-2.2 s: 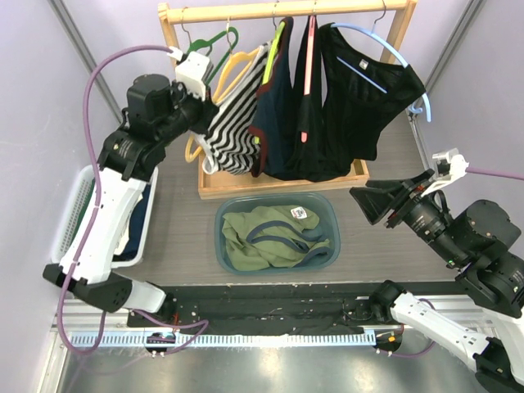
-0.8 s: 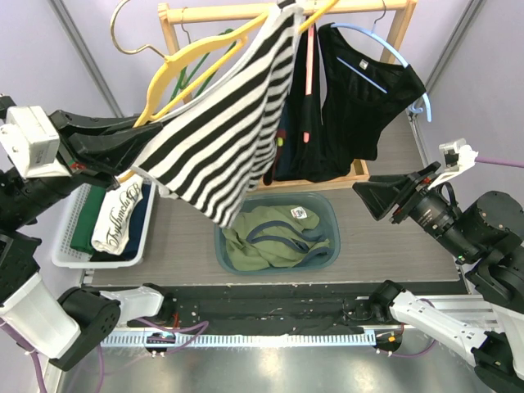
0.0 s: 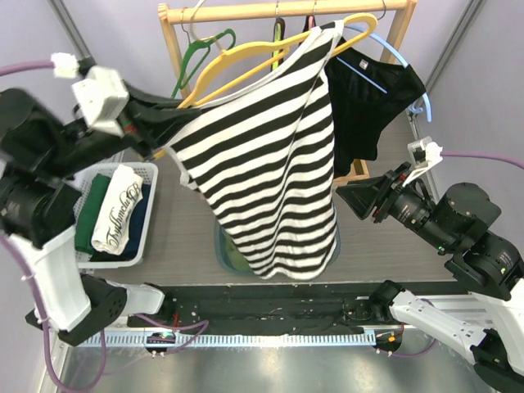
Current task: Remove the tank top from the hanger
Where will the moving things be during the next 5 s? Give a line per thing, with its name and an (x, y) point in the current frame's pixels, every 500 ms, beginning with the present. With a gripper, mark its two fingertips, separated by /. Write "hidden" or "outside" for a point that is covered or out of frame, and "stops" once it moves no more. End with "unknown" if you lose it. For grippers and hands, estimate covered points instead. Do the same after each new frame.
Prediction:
black and white striped tank top: (270, 164) (266, 162) (258, 188) (258, 192) (254, 214) (255, 217) (256, 218) (257, 219) (265, 218) (269, 219) (274, 224)
yellow hanger: (252, 70) (258, 95) (256, 132) (252, 133) (255, 172) (256, 176) (258, 178) (258, 179) (261, 179) (265, 182) (275, 193)
robot's left gripper: (199, 104)/(201, 107) (218, 116)/(219, 119) (200, 147)/(201, 150) (201, 145)/(202, 148) (207, 179)/(207, 181) (211, 185)/(212, 187) (212, 187)/(213, 190) (212, 188)/(213, 190) (214, 188)/(214, 191) (219, 190)/(219, 192) (222, 194)/(222, 197)
robot's right gripper: (336, 187)/(347, 182) (334, 188)/(344, 184) (338, 191)/(348, 186) (332, 193)/(341, 188) (325, 195)/(339, 183) (319, 187)/(331, 175) (314, 181)/(326, 170) (310, 170)/(311, 168) (345, 171)/(345, 171) (362, 175)/(362, 175) (378, 194)/(378, 194)

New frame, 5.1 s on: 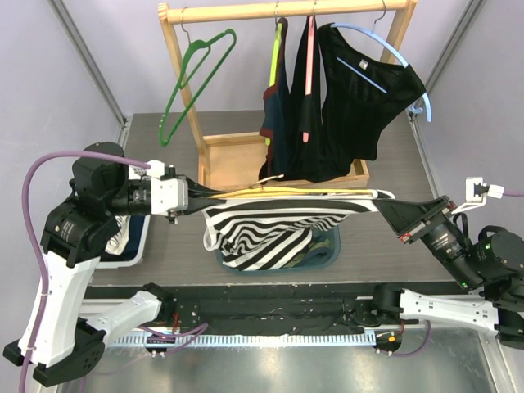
black and white striped tank top: (275, 224) (273, 222) (265, 215) (259, 214) (261, 224) (262, 234) (268, 236) (268, 240) (265, 238) (262, 235) (259, 226)
yellow hanger: (276, 194) (275, 188) (257, 175) (247, 174) (253, 187) (252, 201) (260, 207) (254, 210) (246, 207) (242, 202) (242, 189)
robot's left gripper: (222, 195)/(222, 197) (221, 192)/(221, 195) (213, 184)/(213, 187) (202, 185)/(203, 187) (216, 195)/(216, 198) (217, 208)/(217, 210) (220, 188)/(220, 225) (230, 186)/(228, 213) (232, 197)/(231, 205) (232, 195)/(232, 197) (232, 181)/(232, 182)
robot's right gripper: (379, 196)/(379, 196) (378, 187)/(378, 187) (358, 179)/(362, 179) (364, 172)/(401, 166) (291, 181)/(314, 155) (272, 200)/(281, 177) (271, 204)/(272, 201) (261, 208)/(262, 205) (250, 207)/(250, 205) (253, 197)/(260, 181) (361, 172)/(386, 163)

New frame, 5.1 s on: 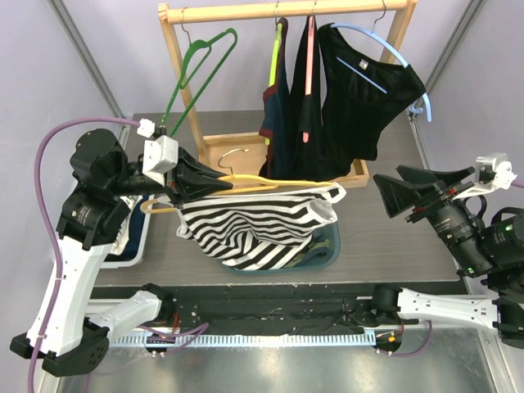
yellow hanger: (242, 187) (240, 189) (237, 189) (236, 191) (235, 192) (235, 194) (235, 195) stops
robot's left gripper: (232, 182)/(232, 183) (230, 185)/(230, 186) (228, 186)/(228, 187) (227, 188)/(227, 189) (226, 188)/(226, 189) (226, 189)/(226, 190) (225, 192)/(225, 193) stops
robot's right gripper: (370, 173)/(393, 165) (326, 198)/(347, 185) (335, 195)/(339, 193) (358, 198)/(362, 197) (323, 218)/(336, 207) (315, 215)/(329, 203) (323, 202)/(332, 195) (329, 205)/(335, 201) (320, 215)/(338, 205) (331, 205)/(331, 205) (341, 213)/(351, 205)

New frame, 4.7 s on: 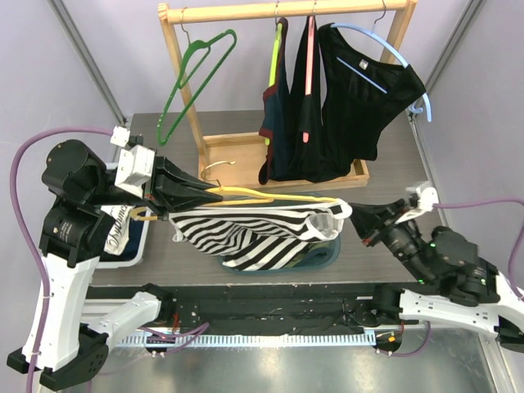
black and white striped tank top: (261, 233) (262, 232) (262, 233) (262, 233) (268, 231) (263, 232) (253, 232) (249, 233) (248, 242) (247, 248) (247, 247)
yellow hanger: (232, 198) (232, 197) (232, 198) (232, 199) (234, 200) (247, 185) (261, 165) (246, 164) (254, 205) (260, 232) (267, 233)
robot's left gripper: (222, 193)/(222, 194) (221, 191)/(221, 193) (221, 192)/(221, 194) (220, 193)/(220, 195) (220, 196)/(220, 197) (221, 194)/(221, 195) (223, 164)/(223, 165) (225, 163)/(225, 164) (241, 206)/(241, 207) (243, 224)/(243, 225) (243, 228)/(243, 229)
robot's right gripper: (344, 204)/(345, 203) (321, 225)/(331, 215) (329, 219)/(339, 208) (321, 213)/(333, 201) (331, 204)/(331, 204) (374, 198)/(374, 198) (304, 188)/(304, 188) (310, 198)/(330, 188) (310, 190)/(329, 169) (268, 225)/(279, 198) (260, 227)/(264, 214)

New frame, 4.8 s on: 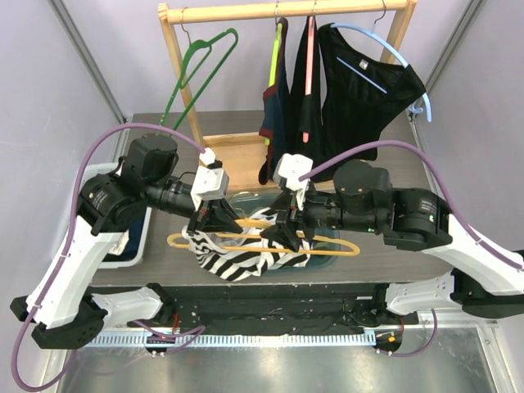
black and white striped tank top: (247, 249) (247, 243) (258, 233) (260, 230) (259, 227) (257, 222) (262, 228) (266, 238) (268, 244) stops
yellow hanger: (261, 236) (276, 229) (295, 208) (298, 204) (300, 205) (316, 211) (358, 207) (361, 201) (336, 208) (289, 232) (290, 232)
robot's left gripper: (243, 229)/(243, 230) (242, 190)/(242, 224) (215, 174)/(227, 217) (227, 171)/(240, 207) (243, 180)/(244, 182) (229, 157)/(229, 157) (255, 162)/(256, 162) (282, 214)/(281, 247) (263, 160)/(267, 206) (242, 193)/(241, 237) (240, 222)/(240, 223)
robot's right gripper: (262, 232)/(271, 206) (273, 216)/(273, 215) (305, 201)/(305, 200) (309, 195)/(309, 195) (308, 196)/(308, 195) (327, 204)/(328, 203) (383, 201)/(384, 201) (380, 189)/(380, 188) (348, 195)/(349, 194) (292, 220)/(292, 219) (294, 221)/(294, 220)

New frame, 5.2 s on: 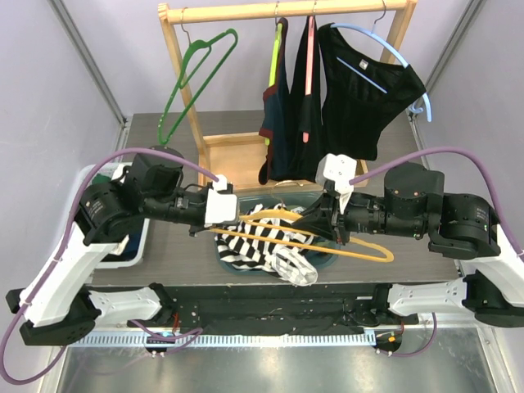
yellow hanger: (289, 231) (240, 202) (210, 161) (193, 115) (204, 96) (216, 79) stops
robot's left gripper: (240, 220)/(240, 222) (197, 204)/(198, 206) (161, 180)/(162, 181) (178, 134)/(180, 135) (201, 105)/(202, 105) (206, 92)/(207, 93) (212, 95)/(213, 95) (184, 94)/(217, 101) (172, 86)/(203, 100) (176, 86)/(206, 100) (179, 87)/(208, 101)
robot's right gripper: (294, 219)/(295, 218) (322, 185)/(340, 166) (363, 160)/(381, 150) (290, 213)/(305, 197) (286, 234)/(303, 219) (282, 244)/(299, 229) (283, 246)/(301, 231) (267, 248)/(291, 228) (274, 234)/(276, 232) (292, 209)/(292, 209) (284, 233)/(284, 233)

